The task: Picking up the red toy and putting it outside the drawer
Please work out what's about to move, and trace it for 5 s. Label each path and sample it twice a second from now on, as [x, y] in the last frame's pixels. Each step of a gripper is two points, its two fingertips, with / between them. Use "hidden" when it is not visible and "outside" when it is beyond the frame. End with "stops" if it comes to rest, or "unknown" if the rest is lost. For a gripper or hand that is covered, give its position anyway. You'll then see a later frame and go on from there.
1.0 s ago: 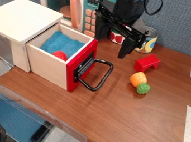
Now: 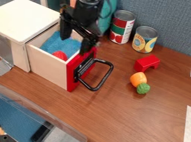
red toy strawberry: [59, 58] [59, 58] [59, 58] [57, 58] [56, 59] [53, 58] [48, 55] [47, 50] [74, 45] [109, 53] [120, 50]
wooden drawer with red front: [65, 58] [65, 58] [65, 58] [64, 58] [63, 58] [63, 59] [61, 59] stops
black robot gripper: [64, 39]/[83, 54] [57, 31]/[76, 45] [56, 36]/[73, 50] [50, 41]/[68, 54] [45, 46]/[63, 58] [40, 50]/[58, 62] [38, 51]/[53, 61] [37, 47]/[53, 58] [64, 41]/[79, 53] [100, 49]/[112, 60] [111, 47]/[123, 58]

